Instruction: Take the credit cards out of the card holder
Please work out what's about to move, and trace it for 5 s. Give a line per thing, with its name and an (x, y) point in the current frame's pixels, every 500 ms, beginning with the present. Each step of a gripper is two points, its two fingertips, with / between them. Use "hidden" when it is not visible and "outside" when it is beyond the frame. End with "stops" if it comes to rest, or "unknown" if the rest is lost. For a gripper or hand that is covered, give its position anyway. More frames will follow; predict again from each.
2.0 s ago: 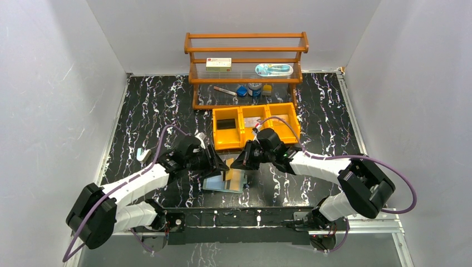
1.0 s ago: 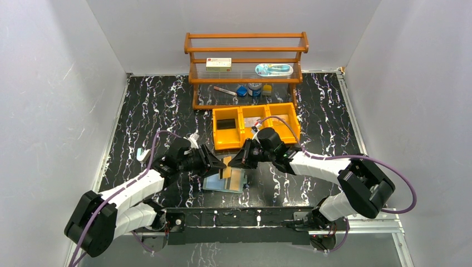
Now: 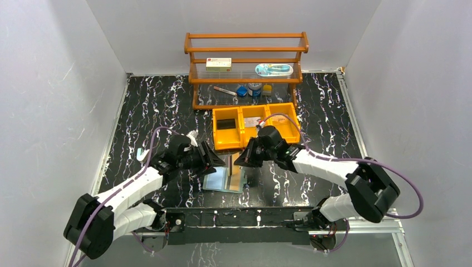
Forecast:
gold credit card: (234, 164) (281, 115) (276, 126) (270, 130) (272, 125) (273, 123) (273, 123) hidden hidden hidden hidden
left gripper: (224, 164)/(216, 171) (221, 162)/(209, 170) (218, 155)/(206, 162) (218, 154)/(205, 162) (217, 155)/(204, 162) (216, 156)/(203, 162) (214, 157)/(201, 163) stops
right gripper: (234, 162)/(237, 165) (281, 116)/(283, 118) (277, 122)/(280, 125) (272, 127)/(275, 129) (277, 125)/(281, 126) (278, 124)/(282, 126) (275, 126)/(278, 128) (273, 126)/(276, 129) stops

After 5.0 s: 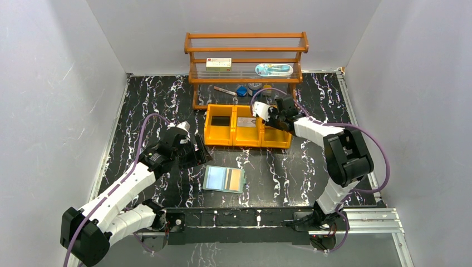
left gripper: (212, 159)/(198, 164) (215, 159)/(202, 164) (218, 159)/(206, 164) (222, 162)/(209, 166) (225, 166)/(213, 170) (225, 171)/(216, 174) (224, 178)/(218, 180) (223, 182)/(219, 182) (220, 182)/(216, 182) (216, 180)/(211, 181) (209, 178)/(203, 180)
right gripper: (271, 125)/(275, 128) (263, 107)/(272, 118) (232, 159)/(243, 163) (233, 173)/(241, 176) (234, 179)/(241, 181) (235, 179)/(241, 181) (234, 179)/(240, 181) stops

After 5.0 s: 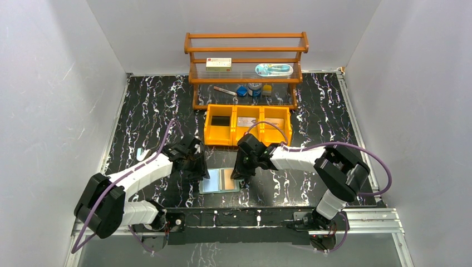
right gripper: (231, 177)/(237, 179) (228, 176)/(234, 178) (222, 172)/(228, 173) (214, 172)/(220, 173) (213, 175)/(219, 176) (214, 177)/(220, 178) (215, 179)/(220, 181) (215, 179)/(220, 180) (216, 178)/(221, 180) (219, 180)/(224, 181) (221, 180)/(226, 181)

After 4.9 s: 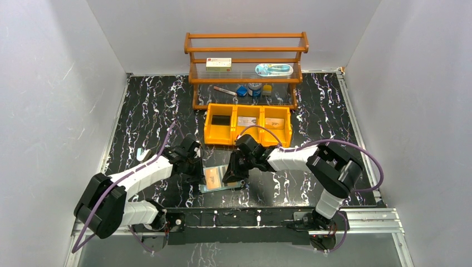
gold credit card: (212, 178) (212, 178) (212, 178) (212, 178) (212, 178) (213, 178) (215, 178) (219, 178) (225, 178) stops
left gripper: (205, 183)/(201, 183) (211, 176)/(204, 178) (209, 181)/(204, 182) (210, 182)/(204, 183) (208, 181)/(202, 182) (206, 182)/(202, 182) (206, 182)/(202, 183) (206, 182)/(202, 183) (208, 181)/(203, 182) (218, 173)/(211, 175) (218, 178)/(213, 179)

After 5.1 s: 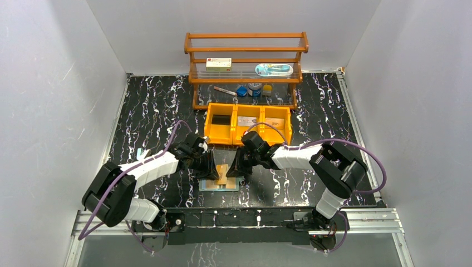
gold credit card: (223, 175) (222, 175) (222, 175) (227, 168) (249, 138) (278, 124) (276, 118) (271, 120) hidden hidden hidden
left gripper: (218, 178)/(213, 179) (218, 179)/(213, 180) (218, 179)/(213, 180) (216, 176)/(210, 178) (215, 166)/(205, 169) (212, 162)/(202, 167) (208, 159)/(199, 167) stops
right gripper: (226, 176)/(231, 177) (224, 175)/(229, 176) (223, 174)/(229, 176) (228, 167)/(232, 169) (250, 139)/(255, 144) (277, 129)/(279, 134) (277, 121)/(281, 128) (273, 122)/(278, 126) (272, 123)/(277, 127) (270, 126)/(275, 129) (269, 127)/(274, 130)

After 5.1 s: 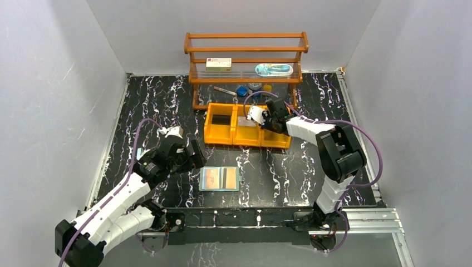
left gripper: (206, 161)/(198, 168) (206, 162)/(198, 168) (205, 163)/(197, 169) (199, 163)/(191, 170) (191, 164)/(183, 171) (185, 164)/(178, 173) (187, 164)/(179, 173) (190, 164)/(182, 173) (195, 166)/(186, 173) (191, 164)/(183, 173) (188, 164)/(181, 173)
right gripper: (269, 128)/(274, 131) (269, 126)/(274, 130) (251, 124)/(260, 127) (228, 150)/(236, 153) (213, 167)/(220, 169) (203, 179)/(209, 181) (205, 178)/(212, 180) (209, 178)/(215, 180) stops

